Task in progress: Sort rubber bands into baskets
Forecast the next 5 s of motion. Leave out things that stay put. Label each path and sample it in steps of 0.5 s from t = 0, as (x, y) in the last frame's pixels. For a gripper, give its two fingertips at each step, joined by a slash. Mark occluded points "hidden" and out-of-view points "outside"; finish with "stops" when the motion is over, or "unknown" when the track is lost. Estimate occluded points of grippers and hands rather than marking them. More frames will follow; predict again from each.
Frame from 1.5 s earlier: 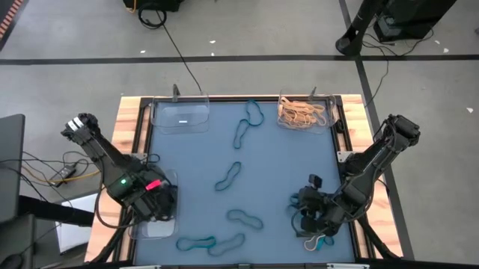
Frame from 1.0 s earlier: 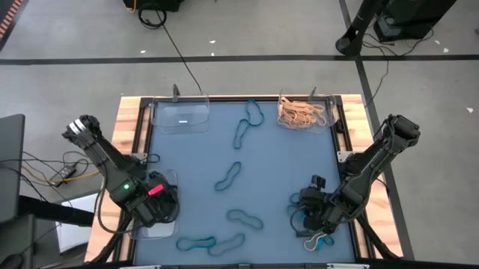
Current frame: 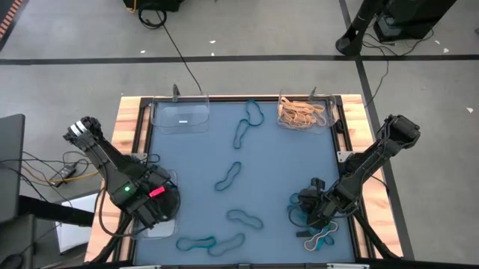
black rubber band: hidden hidden (264, 193) (248, 183) (245, 176) (244, 173) (244, 174) (218, 185) hidden hidden hidden
robot's left gripper: (164, 180)/(170, 187) (204, 181)/(208, 190) (231, 180)/(234, 190) (240, 173)/(244, 182) (241, 172)/(245, 181) (242, 170)/(245, 175) (244, 177)/(244, 178) (218, 184)/(218, 184) (174, 195)/(174, 195) (159, 196)/(161, 200) (163, 191)/(169, 200)
robot's right gripper: (304, 209)/(305, 204) (287, 201)/(287, 201) (263, 189)/(263, 189) (247, 178)/(247, 178) (245, 171)/(245, 170) (245, 169)/(245, 168) (244, 172)/(245, 170) (258, 192)/(258, 186) (284, 208)/(285, 204) (291, 217)/(292, 212) (299, 226)/(301, 217)

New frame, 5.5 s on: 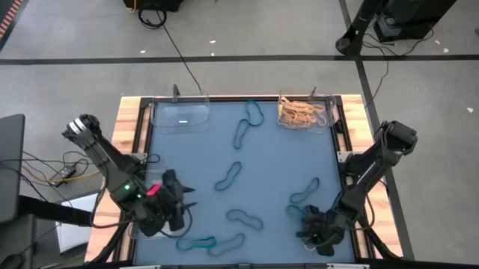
black rubber band: (308, 234) (304, 231) (291, 222) (278, 211) (266, 205) (258, 202) (254, 201) (246, 197) hidden hidden hidden
robot's left gripper: (196, 191)/(198, 203) (218, 193)/(220, 205) (229, 190)/(232, 202) (251, 198)/(253, 210) (255, 195)/(257, 207) (258, 199)/(258, 204) (258, 202)/(258, 202) (239, 198)/(239, 198) (194, 200)/(194, 200) (166, 197)/(166, 197) (165, 194)/(167, 198)
robot's right gripper: (306, 245)/(303, 236) (299, 237)/(298, 229) (295, 227)/(295, 222) (277, 212)/(277, 212) (260, 205)/(260, 205) (257, 202)/(257, 202) (257, 204)/(257, 199) (263, 201)/(265, 189) (268, 195)/(271, 185) (272, 203)/(272, 195) (276, 205)/(277, 197)

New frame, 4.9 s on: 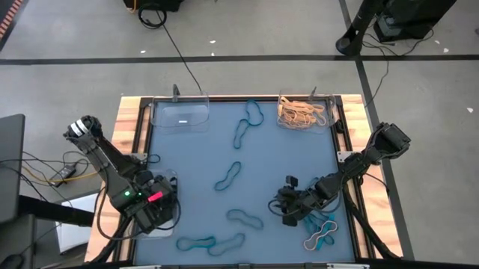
tan rubber band: (320, 235) (320, 235) (320, 235) (319, 235) (318, 235) (314, 235) (305, 197) (292, 150) (296, 114) stops
robot's left gripper: (165, 195)/(166, 197) (157, 182)/(163, 189) (191, 181)/(196, 190) (217, 186)/(221, 195) (220, 185)/(224, 194) (220, 185)/(225, 193) (220, 187)/(224, 195) (221, 188)/(225, 196) (222, 187)/(226, 194) (222, 176)/(227, 183) (222, 163)/(227, 169)
robot's right gripper: (274, 206)/(275, 198) (285, 208)/(286, 200) (308, 227)/(307, 220) (329, 228)/(329, 221) (327, 225)/(328, 219) (325, 222)/(325, 221) (306, 192)/(306, 192) (305, 146)/(305, 145) (316, 110)/(316, 110) (309, 95)/(309, 94) (301, 104)/(305, 101)

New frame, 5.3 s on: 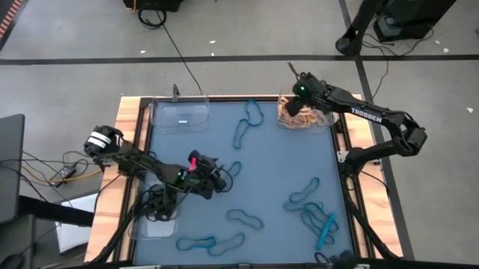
teal rubber band: (254, 113) (254, 113) (254, 113) (248, 121) (242, 130) (237, 134) (232, 136) (225, 135) (206, 121) (195, 112) hidden
robot's left gripper: (219, 160)/(224, 165) (225, 146)/(230, 152) (230, 139)/(233, 146) (231, 137)/(235, 144) (233, 135)/(237, 142) (235, 138)/(238, 146) (238, 147)/(238, 148) (220, 127)/(220, 128) (197, 114)/(198, 114) (181, 105)/(182, 105) (176, 107)/(177, 107)
robot's right gripper: (295, 100)/(302, 94) (260, 123)/(262, 116) (254, 129)/(255, 121) (257, 129)/(257, 127) (247, 133)/(247, 133) (239, 146)/(239, 146) (239, 150)/(239, 149) (240, 148)/(241, 142) (240, 159)/(240, 153) (237, 157)/(238, 152) (237, 149)/(237, 143)

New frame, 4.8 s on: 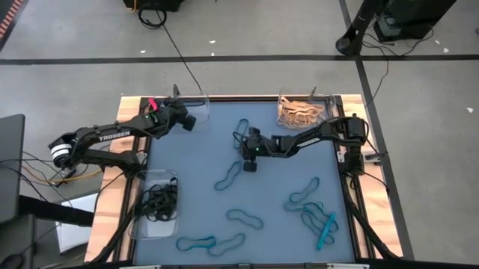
teal rubber band: (241, 134) (241, 134) (241, 135) (241, 137) (240, 143) (239, 153) (237, 159) (237, 156) (228, 142) (212, 114) (195, 101)
robot's left gripper: (179, 108)/(180, 108) (179, 109)/(181, 110) (178, 105)/(186, 108) (200, 113)/(205, 119) (223, 130)/(225, 138) (235, 146)/(234, 156) (239, 151)/(238, 160) (241, 156)/(241, 156) (233, 139)/(233, 140) (213, 109)/(214, 110) (194, 100)/(195, 101)
robot's right gripper: (238, 152)/(239, 146) (238, 148)/(238, 142) (238, 148)/(238, 142) (237, 147)/(238, 146) (234, 154)/(234, 154) (235, 162)/(235, 161) (233, 159)/(233, 159) (233, 159)/(233, 158) (243, 148)/(245, 139) (237, 170)/(238, 160) (230, 183)/(230, 173)

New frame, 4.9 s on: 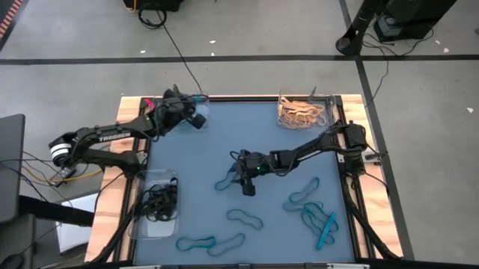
teal rubber band: (197, 100) (189, 102) (183, 115) hidden hidden hidden (182, 118) stops
teal rubber band: (228, 176) (228, 176) (228, 176) (228, 178) (229, 172) (236, 159) (245, 143) (245, 143) (246, 141) (233, 129) (219, 116)
robot's left gripper: (197, 99)/(197, 100) (189, 101)/(191, 102) (184, 101)/(192, 106) (198, 104)/(205, 110) (218, 115)/(221, 126) (232, 124)/(234, 135) (243, 131)/(243, 143) (250, 132)/(251, 142) (251, 136)/(251, 136) (247, 127)/(247, 127) (232, 110)/(232, 110)
robot's right gripper: (230, 182)/(230, 172) (231, 185)/(231, 173) (234, 183)/(233, 172) (237, 178)/(236, 171) (235, 166)/(236, 166) (243, 148)/(243, 148) (248, 139)/(248, 138) (250, 137)/(250, 136) (251, 136)/(251, 136) (253, 143)/(256, 136) (249, 158)/(254, 146)

